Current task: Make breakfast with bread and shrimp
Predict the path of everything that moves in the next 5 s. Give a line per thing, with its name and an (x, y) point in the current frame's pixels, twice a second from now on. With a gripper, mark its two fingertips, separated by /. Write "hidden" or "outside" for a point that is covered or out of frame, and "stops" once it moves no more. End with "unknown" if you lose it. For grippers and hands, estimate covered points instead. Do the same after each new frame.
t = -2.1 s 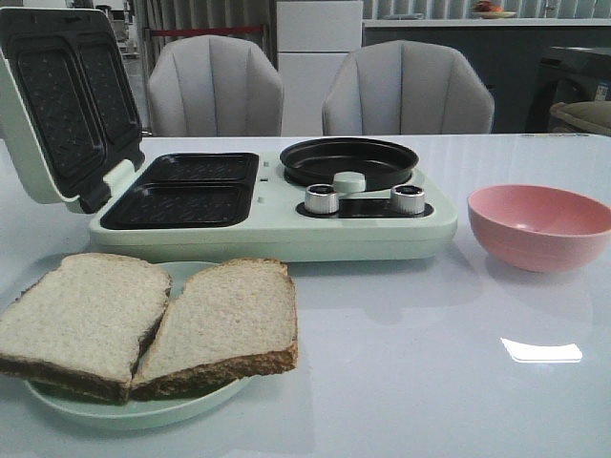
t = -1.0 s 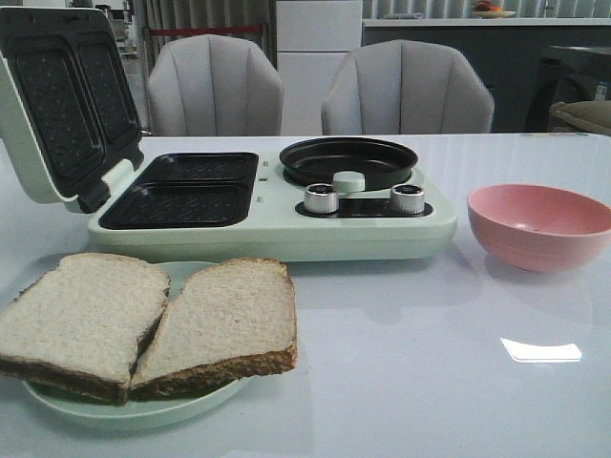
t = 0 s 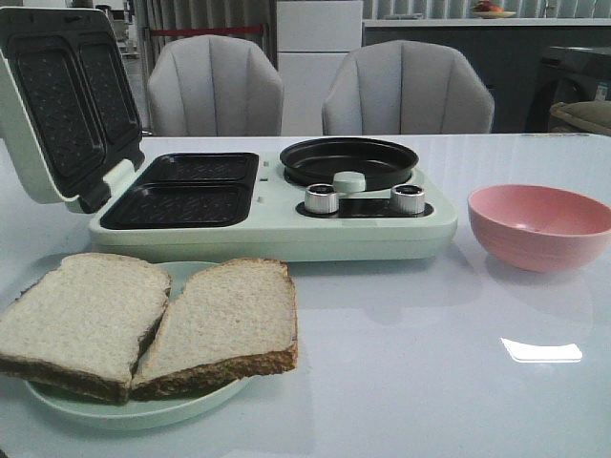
bread slice: (82, 324) (82, 324) (82, 324) (82, 324) (82, 324) (82, 324) (84, 321) (87, 289) (90, 192) (129, 173) (168, 153)
robot's left gripper: outside outside outside outside outside (71, 330)/(27, 421) (56, 342)/(22, 402) (40, 323)/(28, 348) outside outside/(78, 8) (153, 64)/(154, 79)

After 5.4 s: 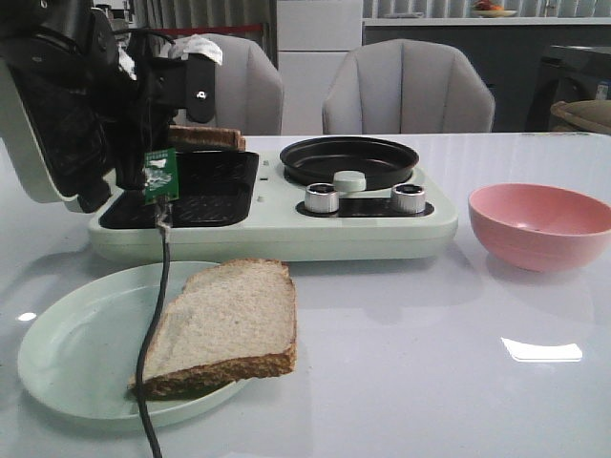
bread slice: (199, 138) (199, 150) (203, 162) stops
robot's left gripper: (170, 136)/(170, 150) (172, 164)/(173, 177) (170, 137)/(181, 186) (131, 70)/(167, 107) outside outside outside stops

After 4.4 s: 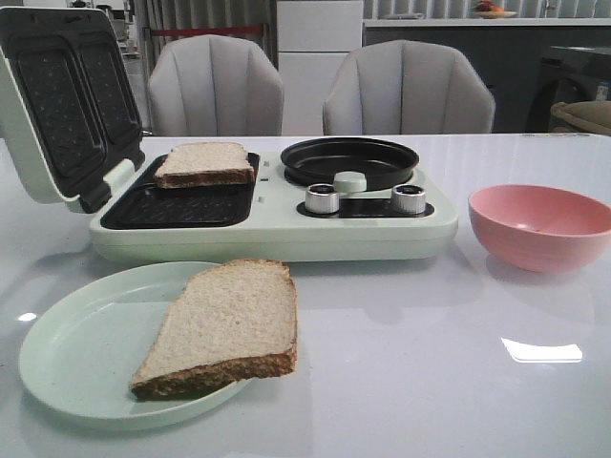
bread slice: (222, 327) (222, 327) (222, 327) (222, 327) (219, 328) (211, 327) (215, 320) (196, 212) (179, 165) (182, 178) (185, 187)
robot's right gripper: outside outside (504, 115)/(571, 123) (325, 252)/(386, 266) (242, 302)/(285, 322) (242, 303)/(283, 321) (243, 294)/(266, 304) (218, 162)/(239, 175) (204, 110)/(220, 124) (192, 132)/(229, 157) (209, 66)/(257, 88)

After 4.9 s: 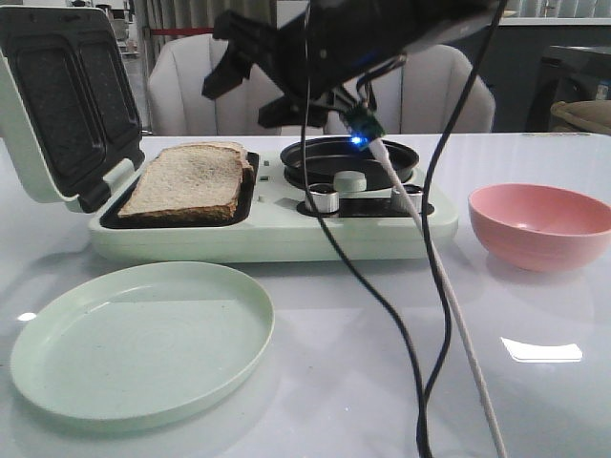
green sandwich maker lid: (67, 107) (67, 107) (67, 107) (67, 107) (67, 107) (67, 107) (67, 107) (67, 107) (67, 107) (67, 107) (96, 104)
robot's left gripper: outside outside outside outside outside outside outside outside outside outside (53, 49)/(58, 22)
robot's right gripper: (208, 91)/(254, 114) (269, 15)/(326, 28) (535, 21)/(602, 13) outside outside outside outside stops

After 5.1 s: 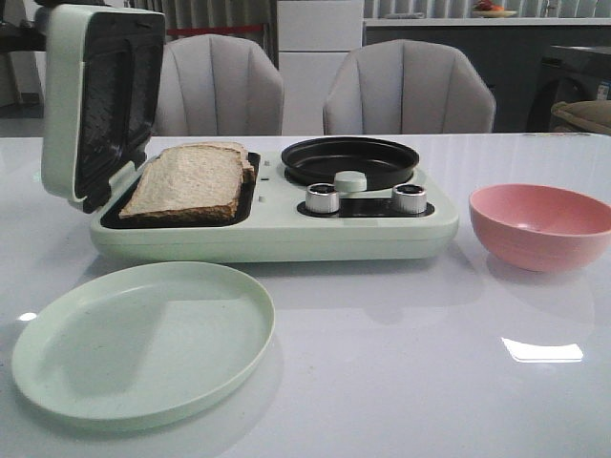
green sandwich maker lid: (100, 104) (166, 156) (179, 165) stops
robot's left gripper: (70, 43)/(75, 18) (235, 100)/(245, 82) (257, 127)/(280, 88) (189, 129)/(228, 102) outside outside outside outside outside outside outside

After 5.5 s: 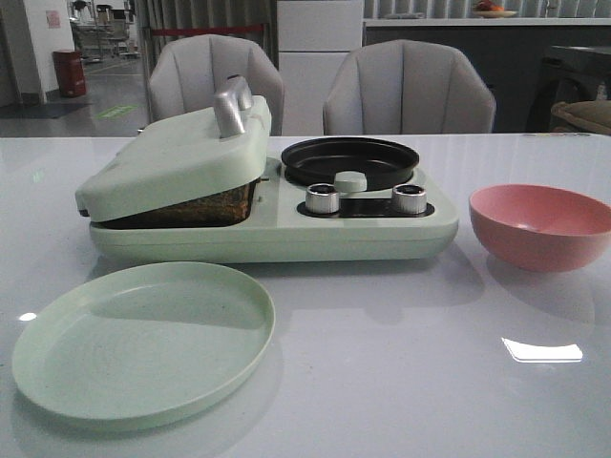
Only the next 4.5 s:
pink bowl: (541, 227) (541, 227) (537, 227) (525, 139) (453, 50) (387, 43) (369, 48) (361, 51) (369, 50) (368, 65)
orange shrimp: (528, 238) (528, 238) (526, 237) (510, 153) (440, 69) (384, 71) (365, 93) (353, 116) (339, 169) (339, 169)
orange shrimp: hidden hidden hidden hidden (436, 59) (391, 79) (366, 121) (349, 167) (342, 176) (342, 176)
robot's right gripper: outside (581, 165)/outside (574, 227)/(609, 229) (578, 156)/(596, 158) (498, 34)/(516, 37) (432, 15)/(448, 12) (378, 38)/(391, 25) (381, 26)/(394, 13) (408, 12)/(424, 5) (421, 59)/(437, 60)

